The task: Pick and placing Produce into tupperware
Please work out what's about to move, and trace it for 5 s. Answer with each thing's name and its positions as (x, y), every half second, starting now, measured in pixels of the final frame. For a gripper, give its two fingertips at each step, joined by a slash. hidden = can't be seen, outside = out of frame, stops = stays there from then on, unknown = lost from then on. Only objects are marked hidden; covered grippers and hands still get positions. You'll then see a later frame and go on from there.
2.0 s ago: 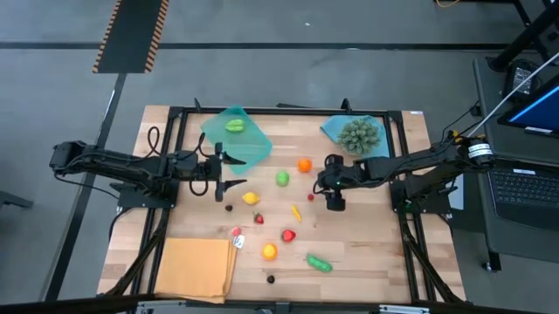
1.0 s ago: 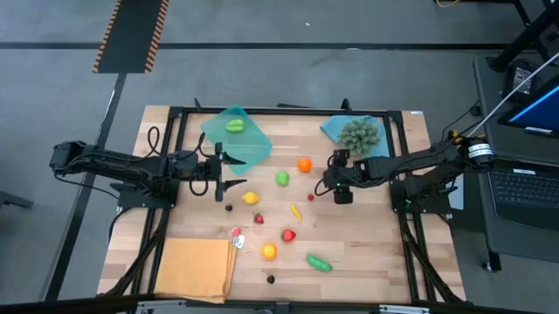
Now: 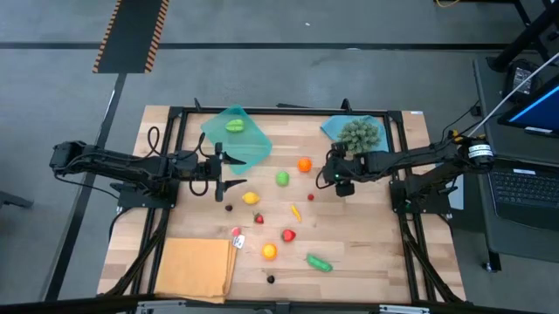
robot's right gripper: (331, 174)/(330, 159) (338, 176)/(333, 163) (341, 176)/(333, 164) (337, 177)/(329, 166) (336, 178)/(329, 166) (335, 181)/(330, 168) (335, 180)/(331, 168) (334, 178)/(332, 168) (330, 176)/(329, 166) (318, 164)/(319, 153) (304, 173)/(304, 161)

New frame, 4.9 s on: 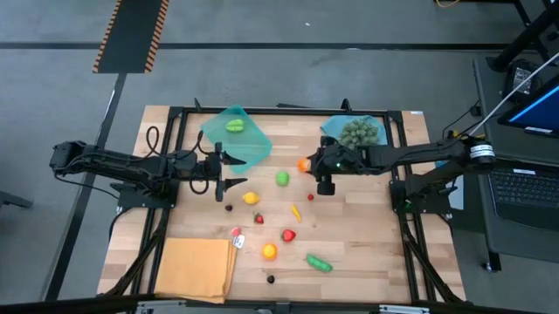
tan toy potato: (309, 165) (303, 163) (296, 161) hidden hidden (273, 154) (269, 153) (267, 153) stops
robot's left gripper: (247, 163)/(247, 179) (247, 161)/(248, 179) (247, 153)/(250, 168) (258, 148)/(264, 156) (268, 150)/(274, 160) (268, 151)/(274, 160) (268, 151)/(274, 159) stops
robot's right gripper: (307, 171)/(307, 160) (297, 173)/(297, 161) (293, 166)/(294, 154) (288, 165)/(287, 154) (278, 158)/(277, 147) (273, 158)/(271, 147) (268, 159)/(266, 148) stops

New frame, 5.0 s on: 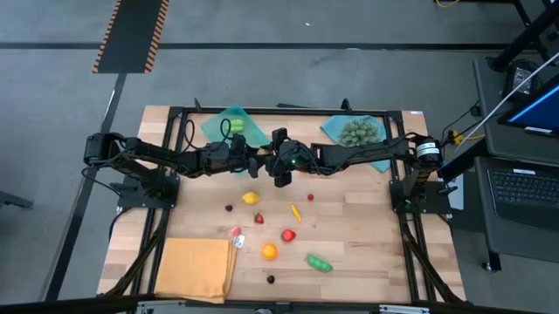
tan toy potato: (264, 152) (265, 152) (257, 145) (249, 139) (241, 133) (238, 130) (236, 128) (236, 128) (236, 132) (236, 133) (238, 128)
robot's left gripper: (269, 151)/(273, 155) (270, 151)/(273, 156) (269, 148)/(272, 154) (252, 137)/(256, 145) (245, 129)/(250, 137) (242, 126)/(247, 133) (239, 125)/(245, 132) (239, 125)/(244, 132) (235, 127)/(241, 134) stops
robot's right gripper: (263, 159)/(262, 148) (264, 162)/(263, 145) (277, 156)/(279, 139) (294, 152)/(299, 135) (311, 161)/(317, 144) (310, 162)/(316, 146) (309, 161)/(315, 145) (308, 160)/(314, 145) (311, 152)/(312, 148) stops

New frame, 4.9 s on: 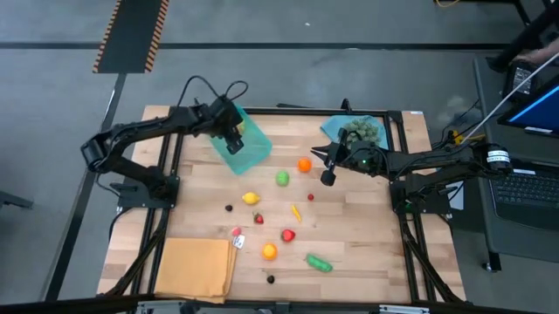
light green toy pepper: (235, 126) hidden hidden hidden hidden hidden hidden hidden hidden (223, 129) hidden
robot's left gripper: (236, 129)/(241, 137) (240, 131)/(244, 138) (243, 130)/(247, 137) (244, 128)/(248, 135) (245, 127)/(249, 134) (246, 128)/(250, 135) (244, 129)/(248, 136) (242, 130)/(247, 138) (239, 127)/(243, 136) (243, 118)/(248, 127) (241, 133)/(245, 142)

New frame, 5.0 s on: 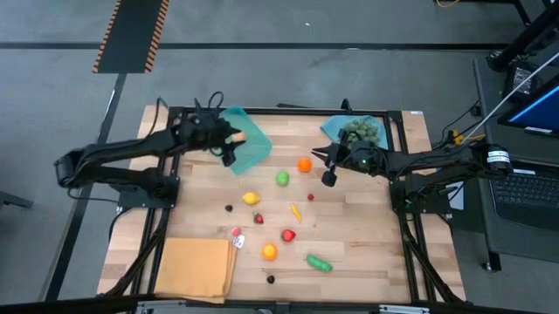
robot's left gripper: (241, 133)/(245, 142) (239, 151)/(241, 160) (240, 156)/(241, 165) (241, 170)/(240, 179) (246, 185)/(244, 194) (259, 180)/(259, 189) (266, 174)/(265, 190) (262, 174)/(261, 193) (256, 179)/(256, 198) (254, 185)/(253, 203) (254, 188)/(252, 206)
robot's right gripper: (312, 153)/(312, 151) (327, 151)/(328, 149) (340, 152)/(341, 149) (338, 166)/(338, 164) (333, 171)/(333, 169) (331, 172)/(331, 169) stops

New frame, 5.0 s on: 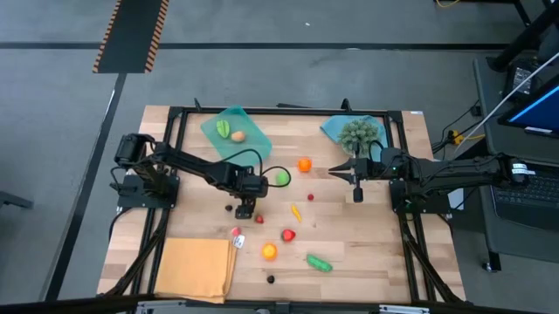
robot's left gripper: (254, 188)/(252, 206) (252, 187)/(249, 205) (252, 188)/(248, 206) (253, 188)/(249, 204) (255, 190)/(250, 204) (254, 192)/(250, 204) (254, 191)/(252, 202) (258, 177)/(256, 189) (252, 153)/(253, 166) (246, 144)/(248, 157) (247, 148)/(248, 161)

